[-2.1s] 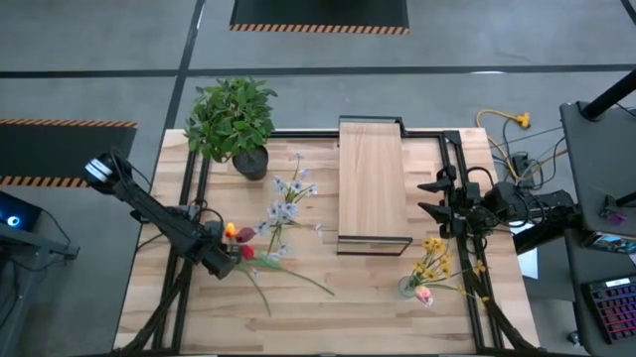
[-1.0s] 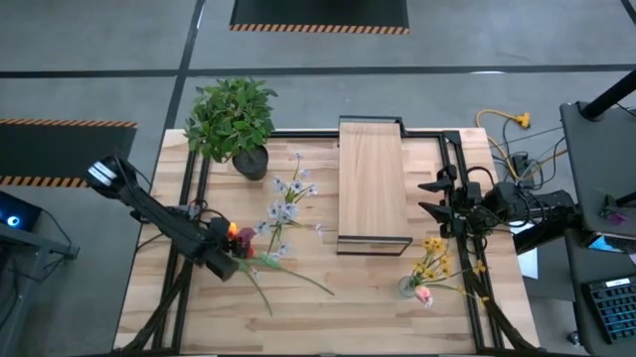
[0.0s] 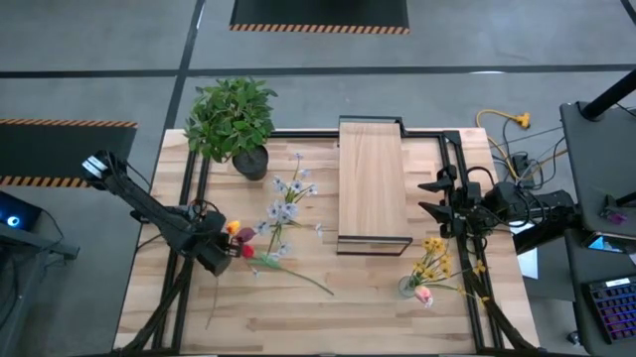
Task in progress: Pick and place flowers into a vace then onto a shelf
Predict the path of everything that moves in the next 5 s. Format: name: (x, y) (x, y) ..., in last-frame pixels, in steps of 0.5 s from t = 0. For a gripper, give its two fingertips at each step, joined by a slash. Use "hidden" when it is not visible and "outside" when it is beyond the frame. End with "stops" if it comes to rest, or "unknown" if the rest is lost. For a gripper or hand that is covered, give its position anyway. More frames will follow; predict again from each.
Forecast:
yellow-orange tulip: (220, 270) (227, 245) (234, 214) (241, 196) (248, 204) (252, 215) (262, 205) (263, 207) (271, 215) stops
robot's left gripper: (227, 241)/(227, 241) (244, 220)/(244, 220) (243, 185)/(243, 185) (242, 176)/(242, 176) (259, 193)/(259, 193) (268, 209)/(268, 209) (272, 199)/(272, 199) (259, 199)/(259, 199) (265, 206)/(265, 206) (267, 203)/(268, 207) (253, 182)/(261, 201)

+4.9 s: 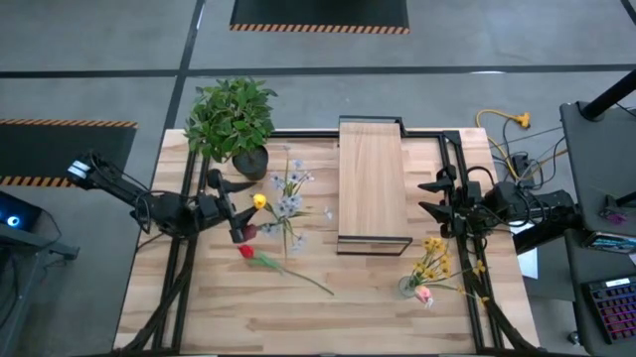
yellow-orange tulip: (273, 214) (272, 218) (270, 226) (280, 214) (284, 213) (284, 214) (287, 215) stops
pale blue flower sprig: (289, 204) (287, 209) (283, 236) (283, 227) (280, 213) (277, 215) (279, 214) stops
robot's left gripper: (256, 184)/(263, 201) (257, 186)/(264, 208) (259, 193)/(263, 218) (263, 174)/(273, 197) (264, 174)/(273, 196) (256, 170)/(267, 196) (262, 173)/(272, 201) (256, 164)/(266, 194) (256, 158)/(266, 190) (262, 170)/(266, 202) (274, 170)/(279, 202)

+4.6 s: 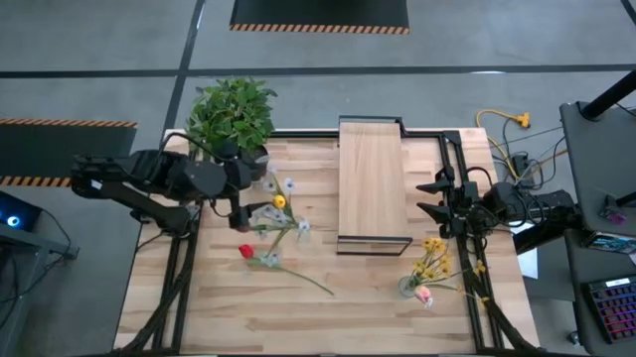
yellow-orange tulip: (289, 217) (292, 214) (294, 211) (297, 208) stops
dark purple tulip: (268, 227) (273, 225) (278, 224) (288, 222) (289, 221) (287, 221) (289, 221) (292, 220) (293, 218) (296, 217) (299, 217)
pale blue flower sprig: (279, 213) (283, 212) (287, 211) (293, 207) stops
robot's left gripper: (264, 169)/(269, 201) (277, 172)/(282, 204) (277, 167)/(284, 198) (273, 166)/(289, 191) (270, 164)/(287, 186) (271, 162)/(286, 187) (270, 162)/(287, 186) (269, 163)/(288, 184) (268, 162)/(288, 182) (272, 162)/(292, 181) (275, 162)/(295, 180)
robot's right gripper: (417, 203)/(416, 188) (417, 203)/(416, 188) (416, 203)/(415, 188) (416, 203)/(415, 188) (417, 203)/(415, 189) (417, 209)/(415, 192) (385, 206)/(384, 188) (342, 222)/(340, 203) (308, 239)/(305, 220) (295, 226)/(294, 207) (293, 216)/(293, 197)

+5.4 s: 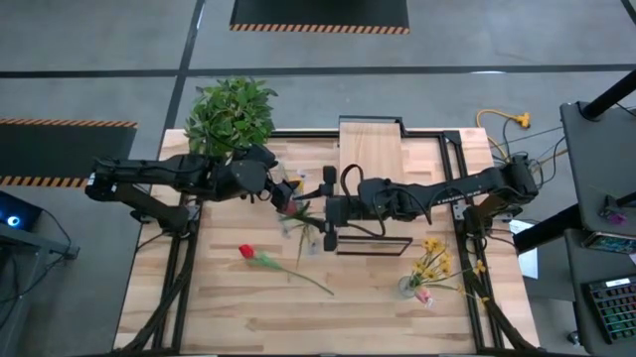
dark purple tulip: (299, 217) (299, 216) (302, 218) (302, 218) (286, 222) stops
robot's left gripper: (277, 162)/(297, 180) (277, 162)/(297, 180) (275, 160)/(295, 180) (271, 157)/(289, 177) (270, 157)/(288, 178) (267, 155)/(284, 178) (248, 176)/(256, 202) (220, 208)/(239, 217) (212, 252)/(237, 261) (220, 263)/(245, 274) (237, 260)/(264, 257)
robot's right gripper: (293, 214)/(294, 199) (294, 207)/(294, 207) (296, 210)/(296, 210) (297, 212)/(297, 210) (307, 207)/(309, 188) (328, 203)/(330, 182) (359, 202)/(361, 184) (383, 203)/(385, 185) (387, 204)/(389, 188) (384, 206)/(386, 191) (384, 210)/(385, 195)

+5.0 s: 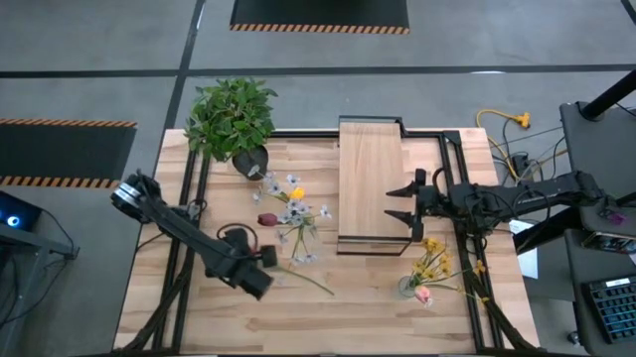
red tulip: (282, 269) (282, 269) (282, 269) (273, 275) (259, 285) (244, 295) (248, 295) (264, 301) (288, 284) (307, 259) (311, 252)
robot's left gripper: (237, 260)/(264, 257) (259, 266)/(284, 260) (260, 265)/(284, 259) (256, 269)/(272, 267) (249, 288)/(250, 288) (245, 286)/(245, 286) (252, 284)/(252, 284) (262, 295)/(262, 295) (303, 278)/(303, 278) (312, 255)/(312, 256) (314, 250)/(314, 250)
robot's right gripper: (384, 210)/(385, 195) (384, 214)/(385, 199) (384, 214)/(386, 199) (384, 214)/(386, 199) (385, 214)/(386, 200) (385, 215)/(386, 200) (385, 211)/(387, 196) (387, 207)/(388, 191) (397, 217)/(392, 200) (380, 240)/(372, 221) (341, 261)/(333, 240)

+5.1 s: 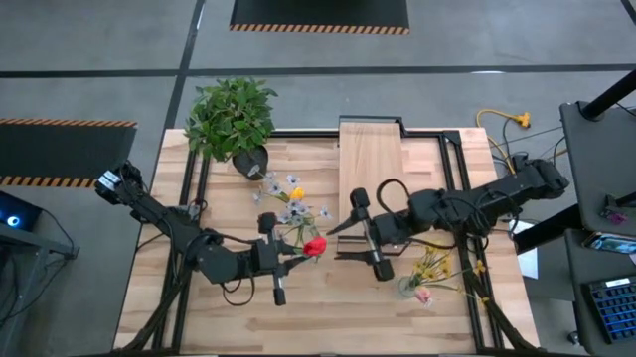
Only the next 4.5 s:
red tulip: (311, 252) (311, 253) (315, 245) (327, 243) (350, 217) (325, 205) (314, 211) (309, 216) (315, 222) (316, 224)
robot's left gripper: (314, 250)/(314, 250) (315, 248)/(315, 248) (315, 247)/(315, 247) (302, 240)/(304, 250) (277, 228)/(278, 238) (259, 217)/(259, 226) (256, 216)/(257, 225) (257, 216)/(258, 226) (256, 215)/(257, 224) (249, 211)/(250, 220)
robot's right gripper: (334, 256)/(327, 235) (317, 254)/(313, 232) (314, 241)/(313, 236) (328, 234)/(328, 234) (348, 211)/(348, 211) (330, 195)/(330, 195) (316, 202)/(316, 202) (312, 203)/(312, 200) (339, 196)/(341, 178) (369, 195)/(372, 176)

